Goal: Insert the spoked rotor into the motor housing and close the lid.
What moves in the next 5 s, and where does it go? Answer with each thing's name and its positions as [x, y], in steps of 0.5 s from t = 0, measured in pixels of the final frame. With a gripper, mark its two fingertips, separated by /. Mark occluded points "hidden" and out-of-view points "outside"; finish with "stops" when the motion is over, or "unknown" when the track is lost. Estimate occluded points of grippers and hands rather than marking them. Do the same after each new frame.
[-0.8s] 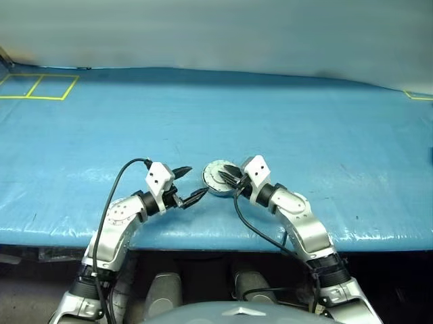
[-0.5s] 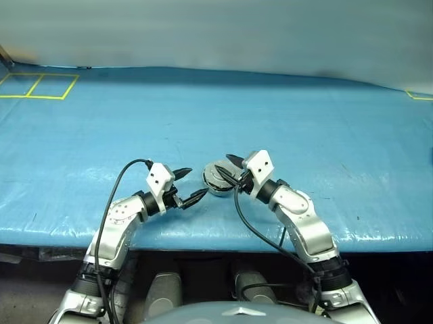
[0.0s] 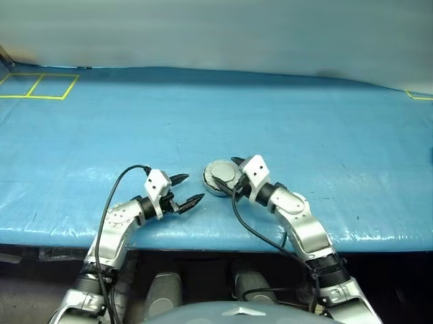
left gripper: [189, 176]/[204, 194] [187, 179]/[201, 198] [189, 168]/[204, 190] [185, 167]/[202, 187] [194, 161]/[204, 173] [201, 166]/[207, 173] [208, 172]/[210, 173] stops
right gripper: [212, 176]/[231, 158] [209, 183]/[227, 163] [210, 180]/[225, 164] [208, 180]/[223, 163] [208, 180]/[223, 163] [209, 181]/[226, 164] [210, 182]/[228, 164] [216, 170]/[235, 158] [244, 182]/[248, 190] [228, 184]/[233, 191] [230, 183]/[233, 190]

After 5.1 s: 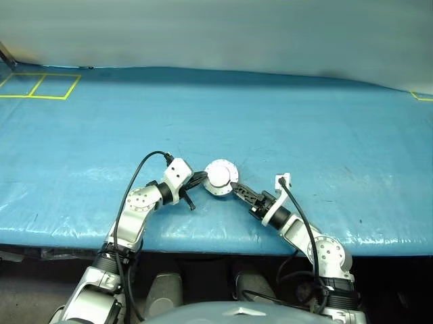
round silver lid: [221, 177] [217, 174] [210, 167] [205, 149] [199, 145] [200, 144] [201, 144] [186, 145] [162, 141] [145, 145] [137, 148]
round motor housing: [221, 180] [218, 176] [210, 171] [205, 153] [199, 149] [200, 149] [200, 148] [184, 146] [160, 142] [145, 148] [139, 153]
left gripper: [206, 173]/[208, 176] [212, 173]/[214, 176] [185, 159]/[186, 161] [180, 156]/[186, 157] [192, 155]/[201, 151] [202, 149]/[211, 141] [201, 147]/[210, 138] [184, 144]/[192, 136] [160, 139]/[167, 133] [143, 143]/[149, 138] [126, 139]/[136, 133]
right gripper: [231, 182]/[233, 190] [227, 180]/[229, 187] [223, 172]/[225, 180] [219, 156]/[221, 165] [214, 153]/[216, 162] [214, 152]/[218, 161] [216, 149]/[219, 160] [213, 148]/[218, 158] [215, 151]/[219, 161] [213, 158]/[217, 167] [210, 164]/[214, 173]

